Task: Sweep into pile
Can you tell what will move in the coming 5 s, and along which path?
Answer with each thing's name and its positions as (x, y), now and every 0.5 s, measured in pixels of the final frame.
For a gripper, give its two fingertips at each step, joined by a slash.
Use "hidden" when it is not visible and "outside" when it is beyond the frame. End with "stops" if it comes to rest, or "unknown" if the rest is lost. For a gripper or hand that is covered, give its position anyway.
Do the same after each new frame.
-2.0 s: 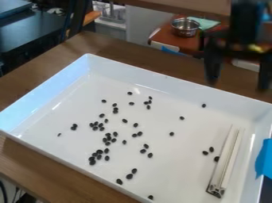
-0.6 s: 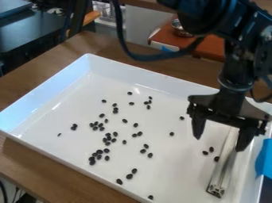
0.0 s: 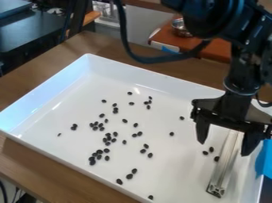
silver aluminum bar: (225, 162) (224, 162) (222, 162) (186, 146) (150, 130) (115, 117) (82, 105) (95, 106) (137, 116) (178, 127) (185, 157)
black beans: (120, 135) (120, 135) (120, 135) (117, 134) (114, 134) (104, 132) (89, 127) (81, 124) (80, 123) stops
black robot gripper: (202, 144)/(244, 156) (211, 151)/(237, 158) (214, 153)/(235, 158) (180, 136)/(198, 141) (146, 119)/(161, 124) (111, 107)/(125, 111) (77, 96)/(91, 99) (89, 96)/(105, 99) (130, 108)/(148, 110) (171, 119)/(191, 120) (179, 147)/(199, 150)

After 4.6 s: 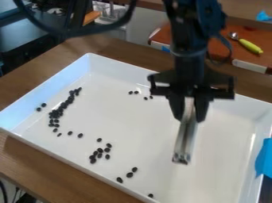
silver aluminum bar: (187, 129) (185, 163) (184, 171) (161, 165) (138, 158) (113, 148) (86, 135) (60, 122) (57, 110) (107, 95) (161, 110)
black beans: (79, 122) (79, 122) (79, 122) (79, 121) (78, 120) (74, 118) (69, 115) (62, 114) (59, 115) stops
black robot gripper: (179, 121)/(200, 122) (179, 153)/(199, 157) (178, 161)/(198, 167) (157, 154)/(174, 160) (136, 147)/(151, 153) (110, 137)/(124, 143) (82, 125)/(95, 131) (55, 114)/(68, 120) (52, 100)/(66, 106) (102, 86)/(116, 90) (156, 102)/(172, 106)

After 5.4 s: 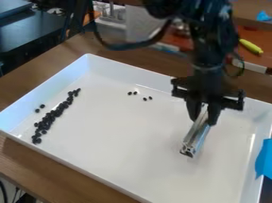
silver aluminum bar: (198, 130) (206, 131) (186, 124) (167, 117) (165, 114) (180, 117) (191, 118) (177, 112) (159, 105) (136, 96) (114, 89)
black beans: (59, 115) (59, 115) (59, 115) (59, 115) (60, 114) (62, 113) (67, 111) (68, 108) (69, 106) (69, 105) (67, 104)
white plastic tray: (145, 129) (145, 129) (145, 129) (145, 129) (146, 129) (148, 128) (151, 127) (153, 125) (154, 124) stops
black robot gripper: (194, 121)/(211, 125) (201, 122)/(218, 126) (182, 115)/(197, 118) (163, 107)/(178, 111) (160, 105)/(175, 109) (175, 109)/(190, 113) (187, 110)/(202, 114) (172, 104)/(186, 106) (154, 96)/(167, 98) (130, 89)/(143, 89) (108, 84)/(121, 83)

